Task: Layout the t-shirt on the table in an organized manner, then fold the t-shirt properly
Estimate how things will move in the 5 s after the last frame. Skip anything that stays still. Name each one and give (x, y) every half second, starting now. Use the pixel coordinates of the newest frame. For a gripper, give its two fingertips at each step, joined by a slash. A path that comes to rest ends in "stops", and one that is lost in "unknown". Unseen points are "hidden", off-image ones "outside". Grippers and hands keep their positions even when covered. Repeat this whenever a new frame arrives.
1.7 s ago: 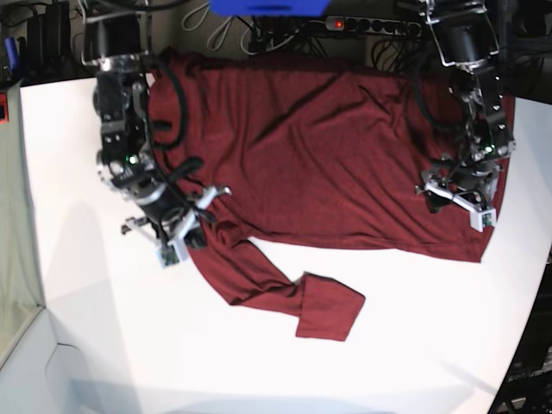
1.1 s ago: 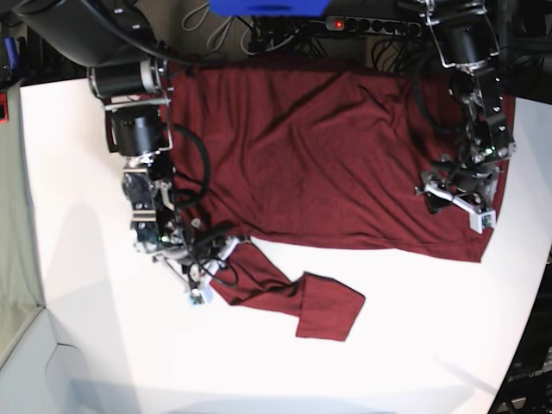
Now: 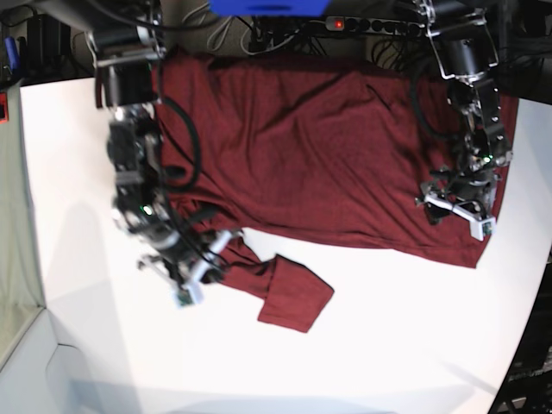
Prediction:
dark red t-shirt: (321, 160) (325, 159) (330, 158) (335, 157) (347, 154) (362, 148) (363, 146) (363, 146) (351, 152) (339, 158) (335, 160)
robot's left gripper: (454, 212)/(429, 219) (453, 213)/(428, 220) (453, 212)/(428, 219) (453, 212)/(428, 219) (453, 212)/(428, 219) (453, 212)/(428, 219) (453, 215)/(429, 223) (453, 216)/(429, 223) (453, 216)/(429, 224) (449, 251)/(424, 260) (349, 280)/(318, 277)
robot's right gripper: (225, 280)/(216, 282) (289, 291)/(269, 298) (289, 274)/(266, 281) (284, 276)/(282, 277) (344, 274)/(342, 276) (381, 230)/(364, 251) (313, 239)/(305, 246) (295, 196)/(289, 201) (267, 219)/(261, 223) (241, 246)/(235, 249) (242, 247)/(236, 250)

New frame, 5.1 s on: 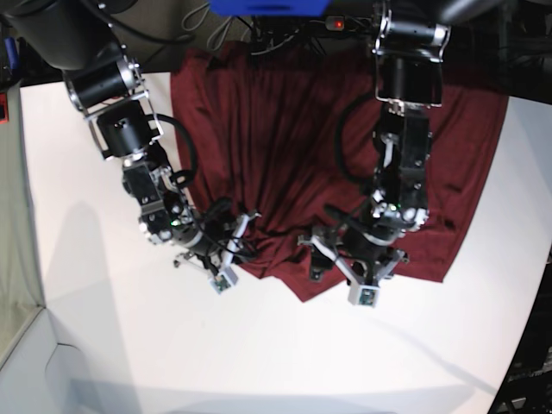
robot's left gripper: (343, 281)/(312, 275) (333, 269)/(303, 261) (325, 263)/(309, 259) (361, 289)/(360, 289) (411, 296)/(402, 298) (443, 266)/(412, 281) (429, 242)/(411, 249) (423, 257)/(400, 266) stops
robot's right gripper: (242, 247)/(236, 250) (242, 248)/(236, 251) (242, 248)/(236, 251) (242, 248)/(236, 251) (241, 248)/(236, 251) (241, 250)/(235, 253) (238, 253)/(232, 256) (231, 258)/(225, 261) (240, 246)/(234, 250) (246, 238)/(240, 243) (230, 174)/(224, 178)

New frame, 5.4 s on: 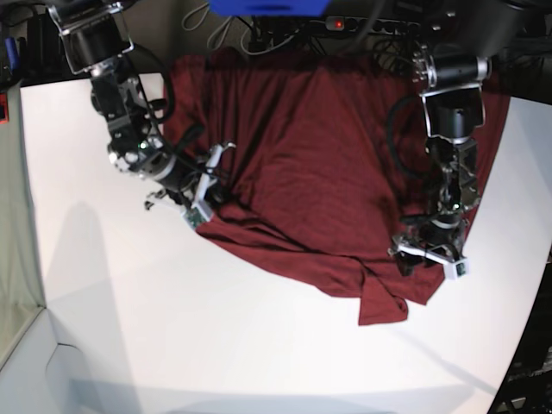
dark red t-shirt: (331, 166) (302, 179) (285, 191) (280, 191) (275, 191) (274, 191) (273, 197) (271, 204) stops
robot's left gripper: (425, 257)/(403, 266) (428, 271)/(405, 279) (430, 312)/(406, 320) (421, 305)/(397, 314) (411, 309)/(386, 316) (379, 262)/(354, 265) (416, 265)/(392, 270) (427, 294)/(403, 299) (410, 270)/(384, 273) (435, 203)/(410, 206) (440, 217)/(416, 223)
robot's right gripper: (217, 194)/(210, 198) (178, 259)/(172, 260) (154, 286)/(148, 288) (171, 296)/(165, 298) (165, 273)/(158, 276) (144, 208)/(137, 211) (125, 245)/(118, 246) (149, 283)/(143, 286) (119, 267)/(112, 269) (113, 205)/(106, 207) (110, 213)/(103, 214)

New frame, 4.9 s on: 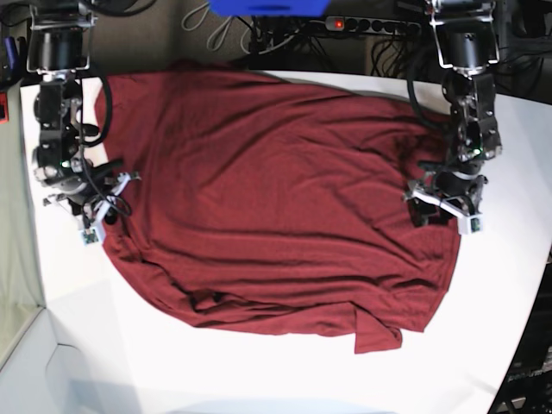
dark red t-shirt: (273, 203) (274, 208) (273, 217) (273, 214) (273, 214) (267, 222) (254, 233) stops
robot's left gripper: (438, 215)/(414, 221) (461, 216)/(438, 222) (465, 229)/(442, 235) (460, 242)/(433, 245) (451, 204)/(426, 207) (452, 219)/(428, 225) (436, 244)/(412, 251) (455, 295)/(431, 303) (417, 310)/(392, 315) (407, 296)/(382, 300) (388, 334)/(361, 334)
robot's right gripper: (113, 211)/(106, 213) (98, 233)/(92, 233) (99, 267)/(93, 269) (75, 271)/(68, 272) (133, 186)/(126, 188) (124, 225)/(118, 227) (110, 259)/(104, 260) (101, 297)/(95, 299) (143, 303)/(137, 305) (151, 283)/(145, 284) (75, 255)/(68, 257)

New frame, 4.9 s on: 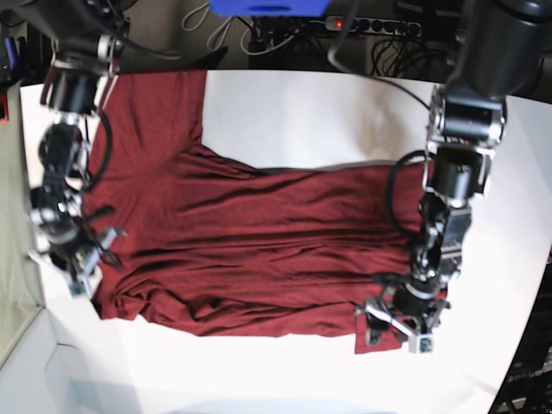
dark red t-shirt: (254, 233) (254, 233) (256, 235) (263, 240) (266, 242) (268, 244) (269, 245) (271, 245) stops
robot's left gripper: (395, 340)/(368, 341) (353, 305)/(323, 299) (339, 239)/(308, 232) (330, 148)/(300, 139) (260, 126)/(233, 110) (214, 150)/(191, 129) (190, 135)/(171, 112) (204, 135)/(204, 135) (310, 204)/(310, 203) (353, 196)/(353, 196) (317, 168)/(317, 168)
robot's right gripper: (88, 273)/(81, 275) (111, 159)/(104, 160) (177, 125)/(170, 127) (200, 174)/(193, 176) (195, 217)/(188, 219) (201, 220)/(195, 223) (201, 223)/(194, 226) (196, 228)/(190, 231) (189, 228)/(183, 231) (183, 229)/(176, 232) (176, 230)/(170, 233)

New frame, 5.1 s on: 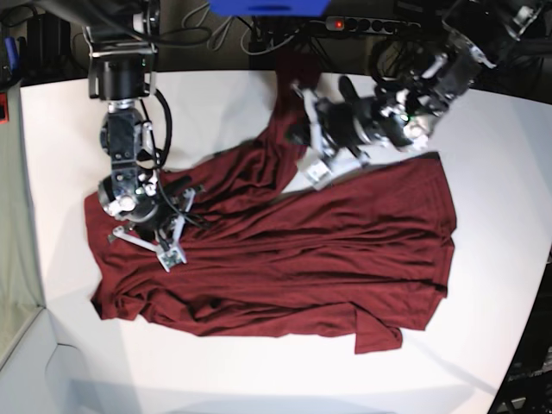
dark red t-shirt: (273, 242) (273, 243) (273, 243) (276, 249) (276, 253) (275, 251) (274, 250) (273, 242) (273, 234) (273, 232) (273, 229)
robot's left gripper: (290, 139)/(290, 138) (294, 108)/(294, 108) (291, 124)/(291, 124) (403, 177)/(403, 177) (429, 186)/(428, 186) (420, 162)/(420, 162) (430, 207)/(430, 207) (410, 197)/(410, 197) (431, 165)/(431, 165) (430, 171)/(430, 171) (421, 170)/(421, 170)
robot's right gripper: (176, 230)/(170, 234) (178, 230)/(172, 233) (171, 232)/(165, 235) (168, 232)/(162, 236) (164, 233)/(158, 236) (163, 213)/(157, 216) (158, 198)/(151, 202) (147, 182)/(141, 185) (142, 152)/(135, 155) (130, 156)/(123, 160) (142, 162)/(135, 166)

